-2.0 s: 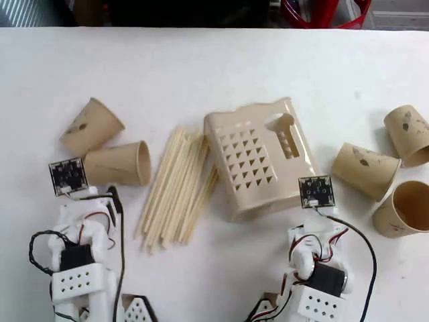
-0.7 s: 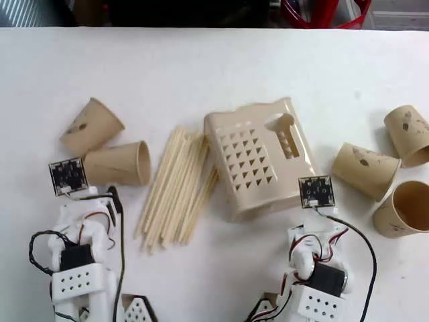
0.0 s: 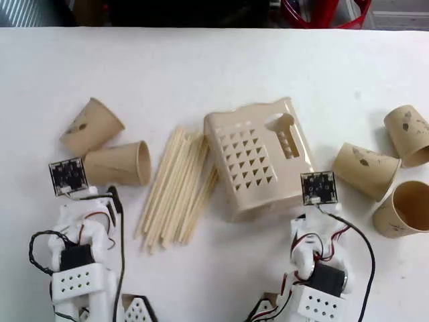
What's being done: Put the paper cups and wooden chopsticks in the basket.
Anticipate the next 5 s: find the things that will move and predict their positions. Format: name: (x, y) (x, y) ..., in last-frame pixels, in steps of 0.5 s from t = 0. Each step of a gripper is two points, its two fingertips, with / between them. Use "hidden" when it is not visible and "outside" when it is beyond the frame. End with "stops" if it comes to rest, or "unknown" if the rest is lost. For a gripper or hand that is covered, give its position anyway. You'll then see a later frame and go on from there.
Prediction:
beige plastic basket: (260, 160) (260, 160) (260, 160) (260, 162) (260, 164) (262, 156) (267, 121) (261, 142) (258, 154) (264, 162) (255, 165)
right gripper: (308, 203)/(315, 203) (311, 184)/(337, 178) (300, 144)/(326, 131) (294, 139)/(317, 127) (289, 134)/(309, 124) (290, 123)/(307, 114) (313, 93)/(326, 90) (317, 105)/(328, 104) (307, 121)/(324, 126) (310, 130)/(335, 135) (309, 125)/(319, 129)

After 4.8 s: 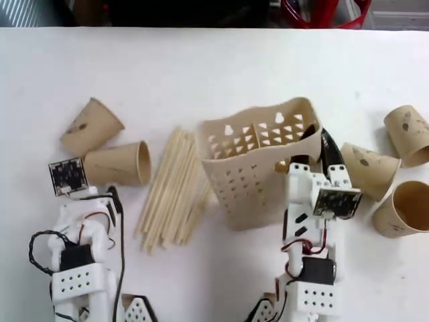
beige plastic basket: (261, 162) (247, 168) (247, 171) (247, 173) (245, 171) (242, 163) (238, 154) (235, 141) (244, 131) (269, 134) (279, 136)
left gripper: (75, 193)/(82, 192) (83, 192)/(90, 191) (134, 161)/(144, 169) (185, 131)/(198, 147) (216, 114)/(230, 133) (217, 116)/(227, 131) (218, 119)/(225, 128) (217, 115)/(222, 120) (227, 106)/(234, 110) (253, 107)/(260, 111) (257, 107)/(268, 112)
right gripper: (313, 125)/(323, 128) (302, 125)/(313, 129) (301, 128)/(312, 132) (300, 130)/(310, 134) (296, 132)/(308, 135) (289, 133)/(304, 134) (282, 135)/(301, 133) (284, 148)/(308, 146) (295, 176)/(321, 174) (305, 194)/(325, 189) (311, 198)/(330, 195)

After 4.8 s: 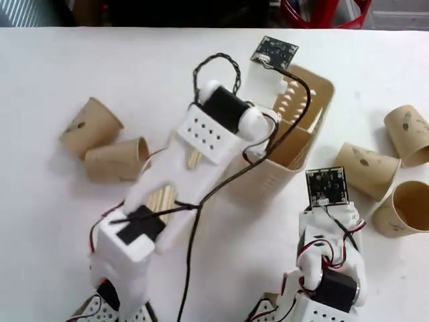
brown paper cup: (404, 209) (404, 209) (404, 209) (404, 209) (404, 209) (404, 209) (398, 205) (398, 205) (398, 205) (420, 189) (358, 127)
left gripper: (263, 109)/(270, 112) (249, 104)/(265, 112) (236, 100)/(260, 112) (184, 101)/(212, 109) (107, 107)/(135, 103) (115, 158)/(134, 162) (115, 161)/(133, 165) stops
right gripper: (312, 198)/(331, 195) (309, 198)/(328, 195) (306, 198)/(326, 195) (322, 198)/(347, 194) (350, 196)/(385, 193) (417, 225)/(428, 223) (407, 223)/(428, 223) (410, 218)/(428, 219) (414, 206)/(426, 212) (428, 191)/(428, 195) outside

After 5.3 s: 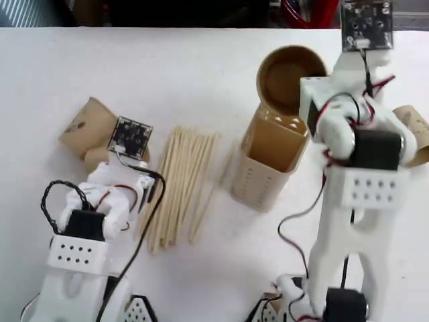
brown paper cup: (292, 83) (302, 80) (291, 105) stops
brown paper cup: hidden (363, 167) (363, 167) (363, 167) (363, 167) (364, 165) (374, 154) (389, 138) (395, 122) (368, 106) (340, 91)
right gripper: (322, 91)/(330, 92) (326, 83)/(335, 85) (321, 98)/(359, 99) (344, 130)/(379, 138) (367, 161)/(399, 177) (367, 168)/(393, 181) (364, 158)/(393, 167) (365, 140)/(401, 145) (360, 122)/(402, 124) (332, 107)/(375, 105) (305, 92)/(349, 86)

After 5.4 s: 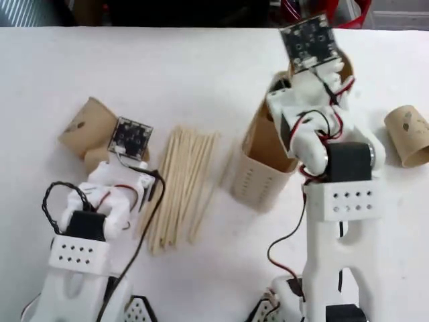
brown paper cup: (318, 78) (307, 88) (296, 98) stops
brown paper cup: (410, 135) (410, 135) (410, 135) (410, 135) (410, 135) (410, 136) (410, 137) hidden (404, 111) (381, 100) (351, 82)
right gripper: (283, 80)/(328, 70) (337, 108)/(374, 102) (390, 136)/(420, 133) (385, 149)/(424, 149) (383, 145)/(423, 149) (384, 139)/(423, 144) (386, 134)/(419, 139) (389, 132)/(421, 138) (380, 126)/(422, 128) (346, 106)/(391, 102) (307, 82)/(351, 74)

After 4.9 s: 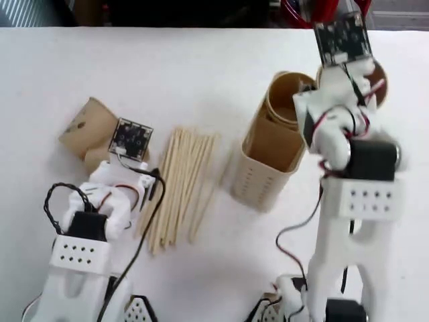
brown paper cup: (351, 85) (346, 78) (324, 75) (307, 86) (298, 94) (296, 97) stops
left gripper: (116, 165)/(138, 170) (116, 165)/(138, 170) (116, 165)/(138, 170) (116, 165)/(138, 170) (116, 165)/(138, 170) (116, 165)/(138, 170) (108, 163)/(130, 166) (98, 155)/(122, 160) (105, 146)/(128, 156) (115, 144)/(136, 158) (119, 148)/(138, 161)
right gripper: (308, 85)/(351, 77) (303, 77)/(347, 68) (288, 80)/(330, 68) (284, 80)/(331, 68) (299, 88)/(348, 77) (311, 102)/(356, 94) (313, 105)/(358, 97) (309, 144)/(348, 134) (302, 187)/(329, 177) (298, 200)/(321, 190) (295, 205)/(316, 193)

